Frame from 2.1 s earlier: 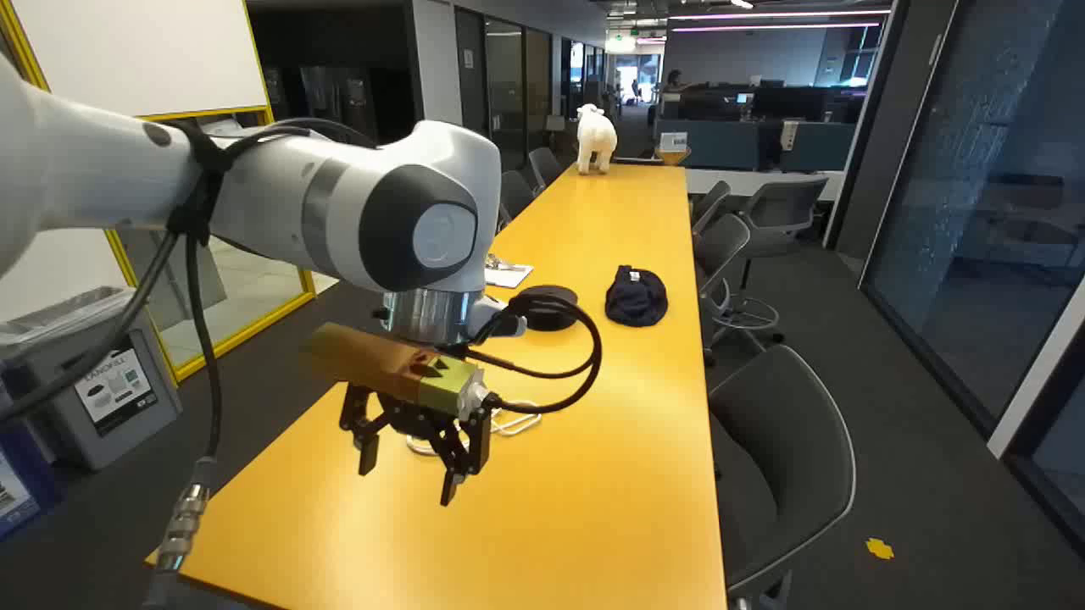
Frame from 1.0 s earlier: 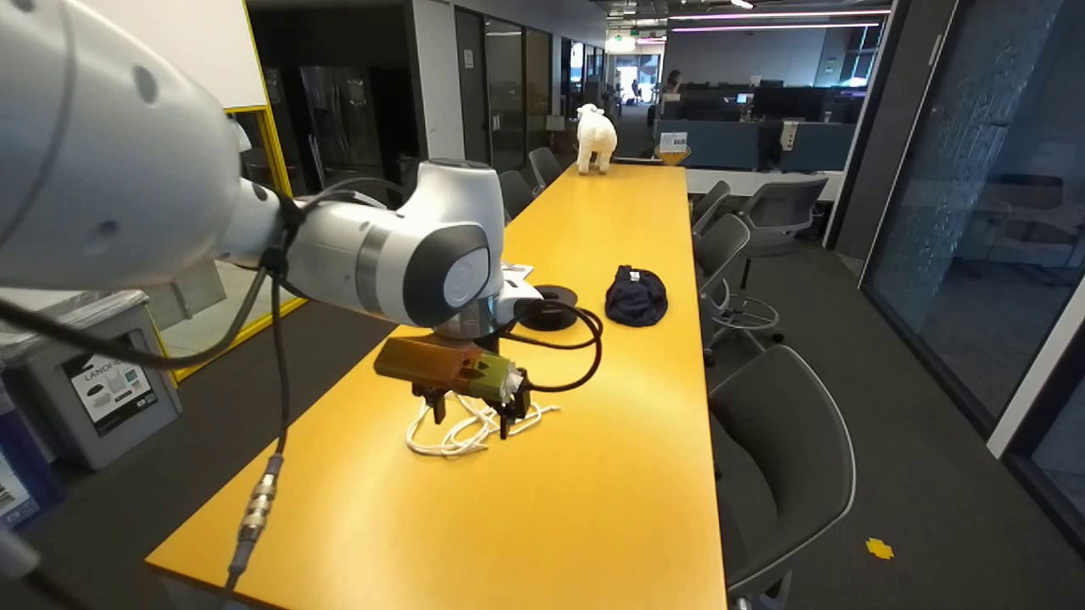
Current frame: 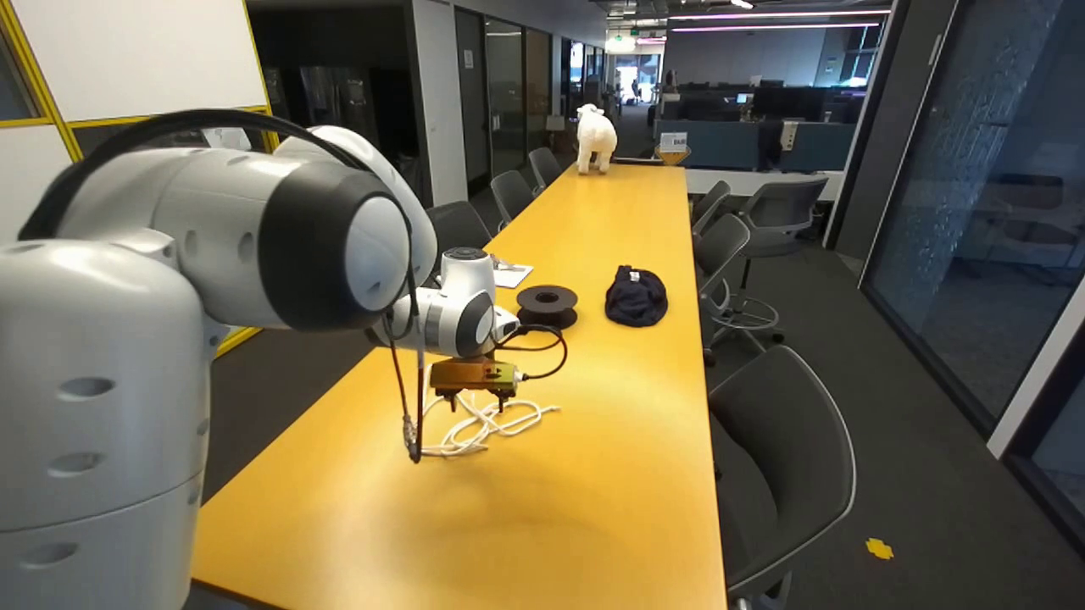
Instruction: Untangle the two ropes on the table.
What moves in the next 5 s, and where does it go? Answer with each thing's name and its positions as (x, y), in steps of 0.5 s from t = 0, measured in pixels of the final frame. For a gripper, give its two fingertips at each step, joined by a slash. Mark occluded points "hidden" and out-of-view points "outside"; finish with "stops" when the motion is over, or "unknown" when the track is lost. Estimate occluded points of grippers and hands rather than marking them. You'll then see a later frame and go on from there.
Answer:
white rope: (473, 429) (473, 429) (473, 429) (473, 429) (473, 429) (475, 429) (475, 427) (497, 435) (519, 444) (539, 456) (544, 485)
white rope: (470, 419) (470, 419) (470, 419) (470, 419) (470, 419) (471, 419) (473, 419) (482, 420) (491, 421) stops
gripper: (499, 409)/(456, 410) (489, 410)/(448, 415) (494, 405)/(455, 411) (501, 403)/(464, 409) (499, 406)/(473, 410) (490, 408)/(485, 409) (497, 401)/(495, 401) (538, 377)/(537, 377) (584, 372)/(582, 372) (607, 398)/(605, 398) (592, 471)/(590, 470)

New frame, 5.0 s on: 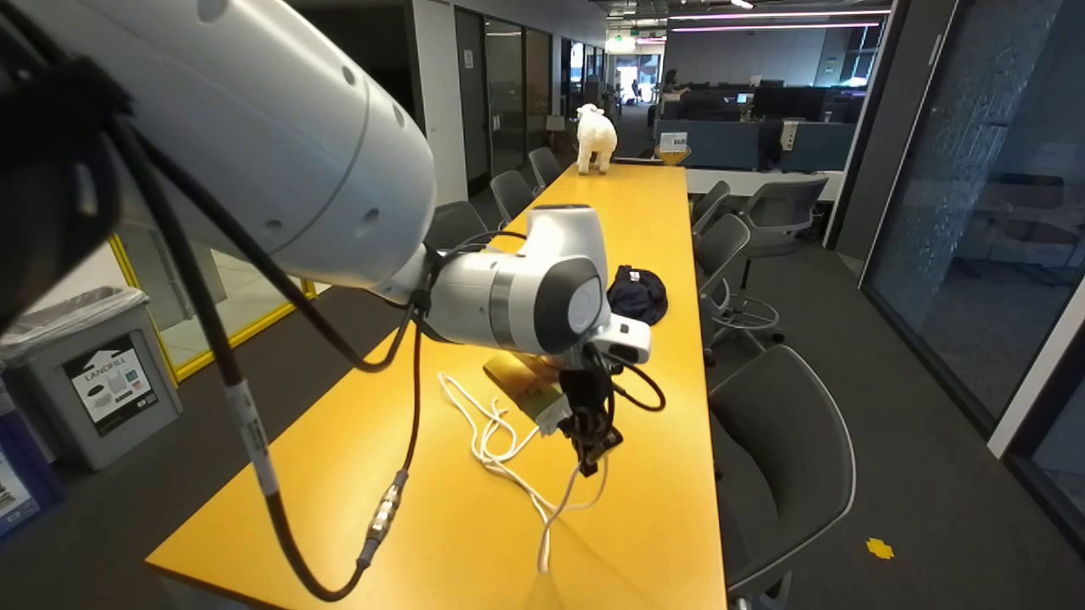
white rope: (544, 485) (551, 516) (557, 534) (560, 540) stops
gripper: (592, 471)/(590, 470) (627, 535)/(626, 533) outside outside outside outside outside/(653, 595) (582, 501)/(549, 476) (524, 431)/(487, 422) (502, 421)/(462, 421) (470, 403)/(431, 409)

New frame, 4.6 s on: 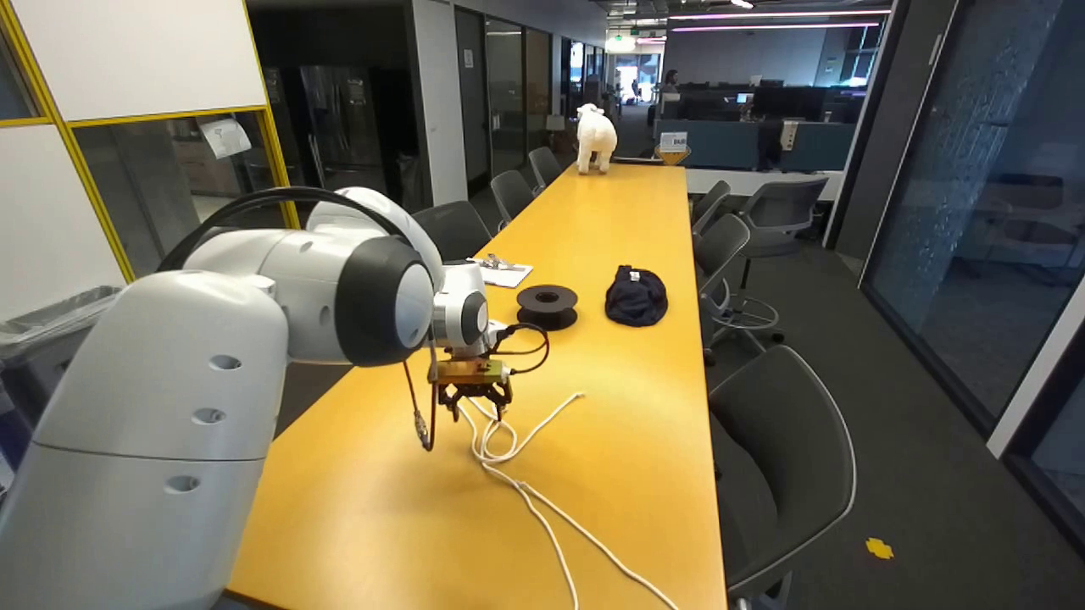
white rope: (498, 422) (498, 422) (498, 422) (498, 422) (498, 422) (499, 422) (496, 421) (482, 413) (449, 395) (420, 379) (392, 367)
gripper: (499, 419)/(459, 421) (462, 401)/(423, 407) (442, 394)/(404, 402) (461, 389)/(426, 398) (465, 389)/(443, 395) (456, 400)/(453, 401) (448, 402)/(446, 402) (407, 364)/(405, 364) (370, 329)/(368, 329) (341, 285)/(339, 285) (326, 253)/(325, 253)

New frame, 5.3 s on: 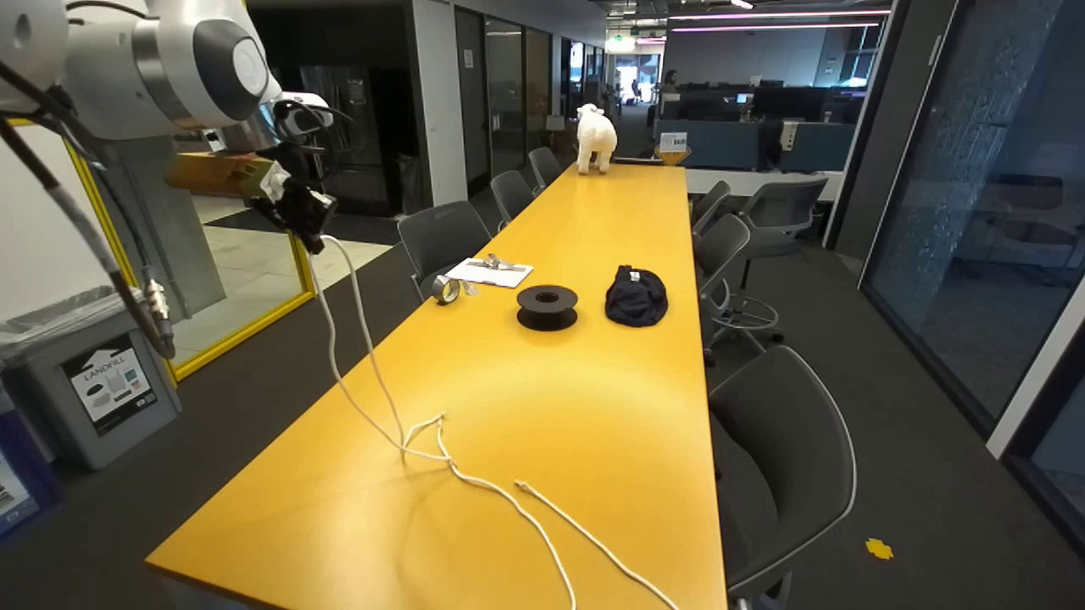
white rope: (375, 366) (360, 372) (383, 393) (439, 411) (498, 398) (533, 376) (566, 363) (589, 373) (601, 398) (607, 431) (613, 459)
gripper: (320, 250)/(318, 249) (286, 255)/(285, 255) (341, 284)/(339, 284) (468, 307)/(466, 307) (547, 284)/(546, 284) (588, 261)/(587, 260) (627, 239)/(626, 238) (651, 266)/(651, 264) (661, 337)/(661, 336) (657, 402)/(656, 400) (666, 463)/(665, 461)

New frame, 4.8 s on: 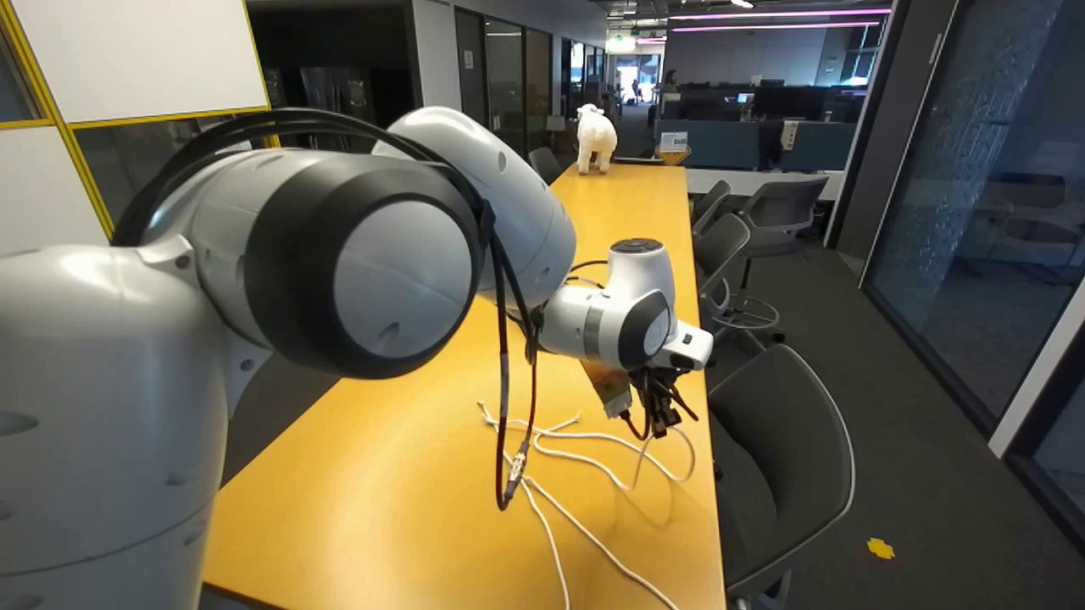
white rope: (610, 451) (616, 472) (620, 492) (624, 501) (628, 512) stops
gripper: (660, 435)/(660, 434) (672, 506)/(671, 504) (672, 553)/(671, 551) (683, 566)/(682, 564) (706, 592)/(695, 578) (707, 582)/(674, 544) (624, 497)/(589, 466) (546, 455)/(518, 427) (513, 441)/(494, 413) (515, 438)/(501, 409) (518, 440)/(507, 411)

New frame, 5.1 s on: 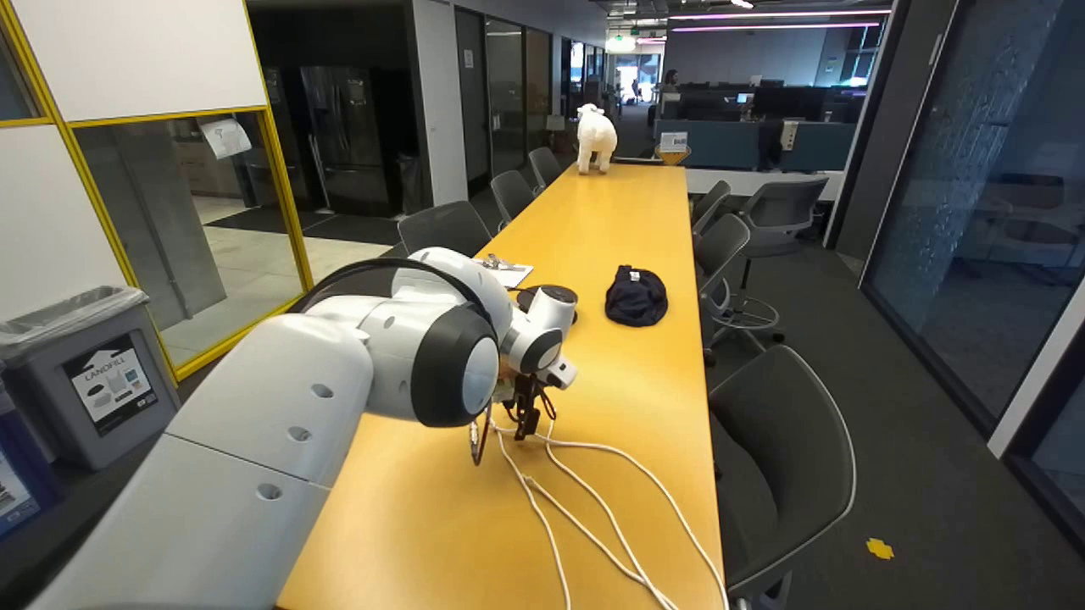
gripper: (519, 440)/(509, 411) (522, 439)/(514, 414) (523, 433)/(520, 424) (522, 428)/(522, 427) (542, 398)/(542, 397) (567, 382)/(567, 380) (553, 397)/(553, 396) (555, 405)/(552, 392) (579, 411)/(570, 387) (610, 415)/(600, 389) (621, 438)/(605, 410)

